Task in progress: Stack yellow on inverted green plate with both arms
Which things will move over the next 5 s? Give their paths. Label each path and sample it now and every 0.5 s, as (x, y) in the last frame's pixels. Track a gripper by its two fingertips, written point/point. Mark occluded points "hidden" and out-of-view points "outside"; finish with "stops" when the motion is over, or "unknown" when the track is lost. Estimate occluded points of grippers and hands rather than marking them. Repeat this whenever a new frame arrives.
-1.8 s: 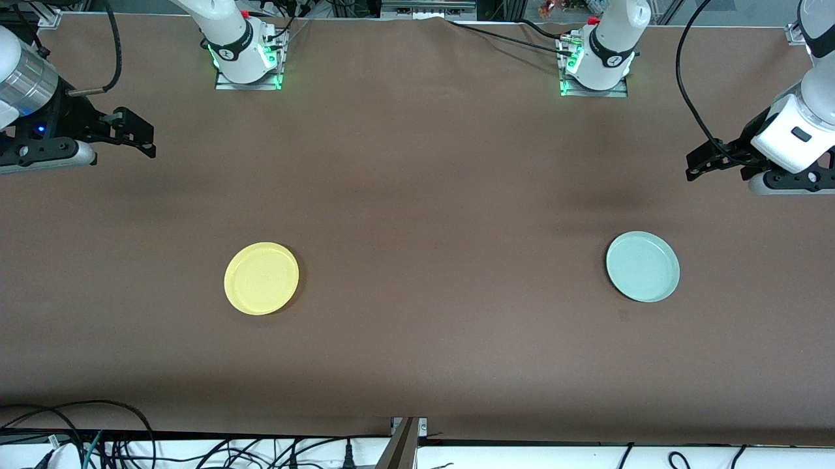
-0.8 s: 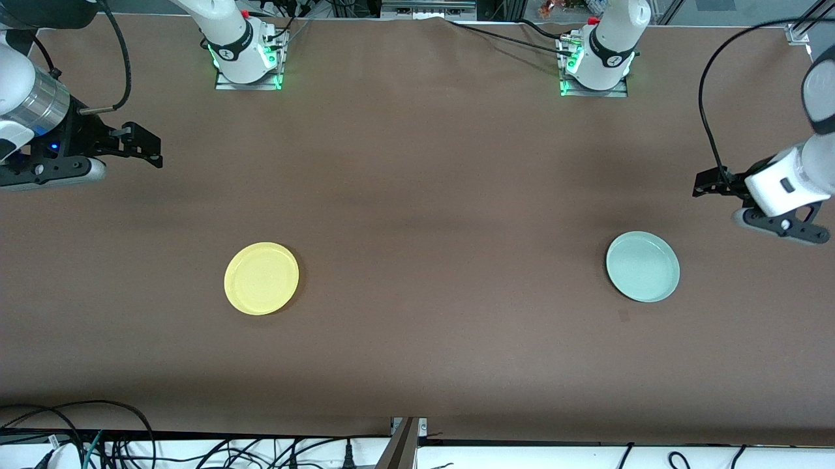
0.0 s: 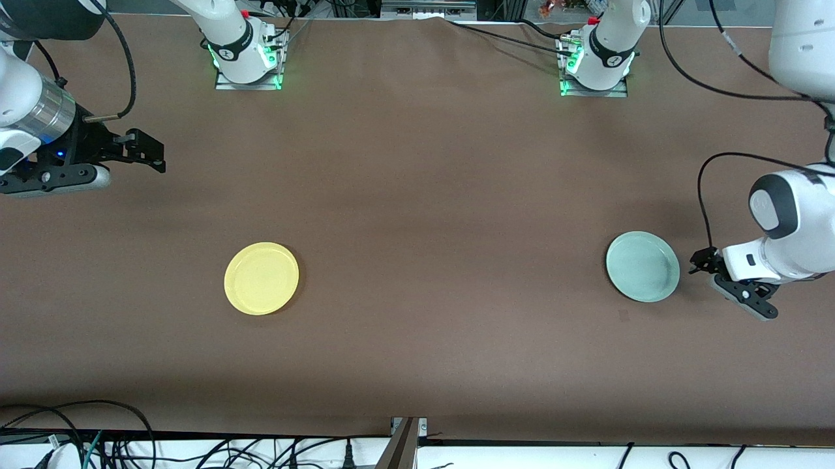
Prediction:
pale green plate: (643, 267) (643, 267) (644, 268) (627, 269) (593, 267) (560, 265) (533, 253) (506, 241) (483, 234) (464, 232) (445, 230)
robot's left gripper: (694, 270)/(728, 293) (668, 276)/(695, 294) (669, 283)/(675, 287) (691, 293)/(692, 294) (683, 285)/(684, 286) (599, 264)/(600, 264) (524, 240)/(524, 240) (511, 235)/(512, 235) (499, 228)/(501, 227) (427, 213)/(448, 217) (391, 216)/(424, 220)
robot's right gripper: (110, 175)/(161, 169) (111, 175)/(162, 169) (114, 178)/(164, 172) (115, 179)/(165, 173) (122, 185)/(171, 178) (145, 214)/(191, 208) (182, 271)/(221, 265) (194, 286)/(230, 281) (211, 283)/(235, 279) (221, 282)/(229, 281) (222, 286)/(223, 286)

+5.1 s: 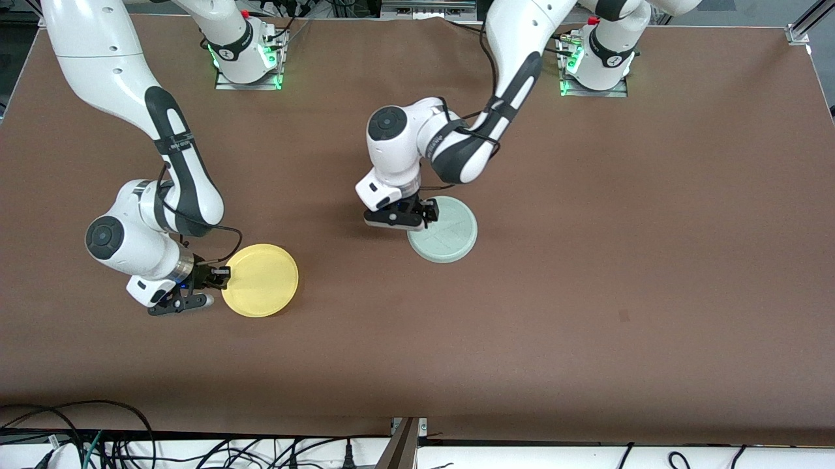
yellow plate: (260, 280) (271, 279) (364, 260) (428, 236) (441, 230) stops
robot's left gripper: (391, 219)/(425, 223) (477, 253)/(519, 248) (608, 257)/(659, 257) (669, 227)/(720, 230) (683, 174)/(733, 176) stops
robot's right gripper: (222, 286)/(223, 286) (234, 282)/(235, 282) (324, 259)/(325, 259) (397, 231)/(398, 231) (420, 219)/(421, 219) (410, 223)/(410, 223) (409, 224)/(410, 224) (406, 223)/(411, 223) (379, 227)/(407, 227) (313, 209)/(352, 210) (224, 166)/(268, 163)

